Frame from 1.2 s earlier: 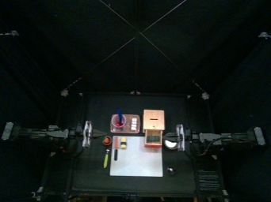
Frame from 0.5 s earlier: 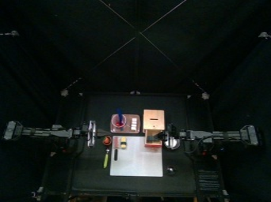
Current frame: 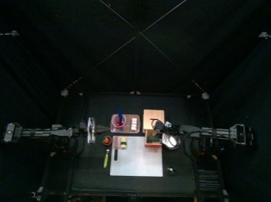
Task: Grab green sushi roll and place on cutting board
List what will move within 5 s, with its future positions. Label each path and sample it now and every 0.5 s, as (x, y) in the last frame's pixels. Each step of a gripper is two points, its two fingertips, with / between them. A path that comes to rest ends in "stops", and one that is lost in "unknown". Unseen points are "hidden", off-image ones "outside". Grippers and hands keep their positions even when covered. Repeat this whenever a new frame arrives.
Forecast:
green sushi roll: (153, 138) (153, 138) (153, 138) (153, 138) (153, 138) (153, 138) (153, 136) (149, 146) (142, 156) (140, 157) (140, 158)
robot's left gripper: (108, 129)/(108, 129) (108, 123)/(108, 123) (108, 123)/(108, 123) (107, 122)/(107, 122) (108, 122)/(108, 122) (108, 122)/(108, 122) (107, 122)/(107, 122) (107, 122)/(107, 122) (107, 122)/(107, 122) (107, 122)/(107, 122) (108, 125)/(108, 125)
robot's right gripper: (156, 136)/(156, 136) (154, 140)/(155, 134) (153, 140)/(155, 133) (153, 142)/(154, 134) (153, 141)/(153, 133) (152, 142)/(153, 135) (155, 138)/(155, 130) (151, 152)/(154, 145) (141, 162)/(145, 157) (138, 161)/(145, 159) (135, 161)/(144, 162)

